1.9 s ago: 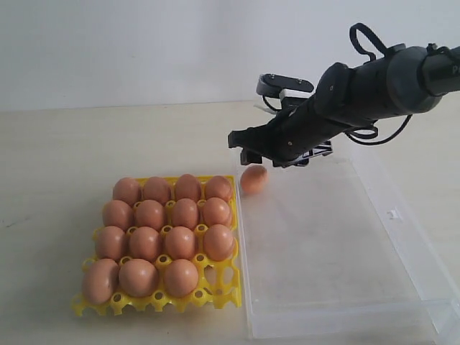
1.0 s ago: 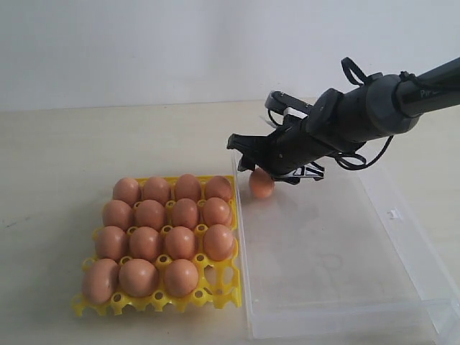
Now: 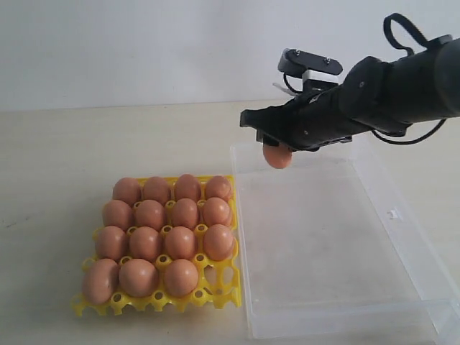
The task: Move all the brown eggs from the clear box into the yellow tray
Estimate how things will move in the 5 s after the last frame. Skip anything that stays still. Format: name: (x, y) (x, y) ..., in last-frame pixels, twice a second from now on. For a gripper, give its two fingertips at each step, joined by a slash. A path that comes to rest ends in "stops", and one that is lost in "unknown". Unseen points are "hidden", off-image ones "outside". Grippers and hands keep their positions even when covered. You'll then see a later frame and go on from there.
brown egg: (277, 154) (256, 172) hidden hidden hidden hidden hidden hidden hidden (222, 270) (222, 270)
robot's right gripper: (259, 136)/(283, 140) (230, 147)/(260, 144) (204, 180)/(235, 170) (187, 226)/(217, 213) (186, 231)/(216, 218) (185, 235)/(215, 224) (188, 249)/(217, 237) (188, 249)/(217, 238) (179, 243)/(221, 227) (176, 226)/(217, 211) (186, 236)/(218, 220)

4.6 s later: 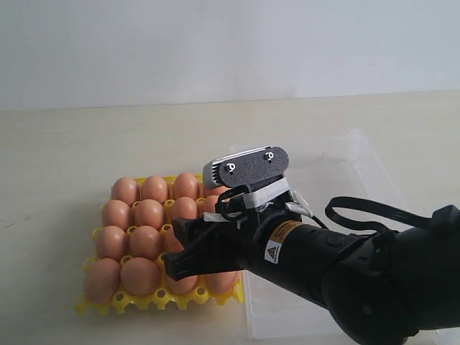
robot's right gripper: (176, 228)/(217, 212) (187, 237)/(218, 220) (203, 224)/(203, 224) (356, 65)/(356, 65) (441, 190)/(441, 189) outside outside outside outside outside outside

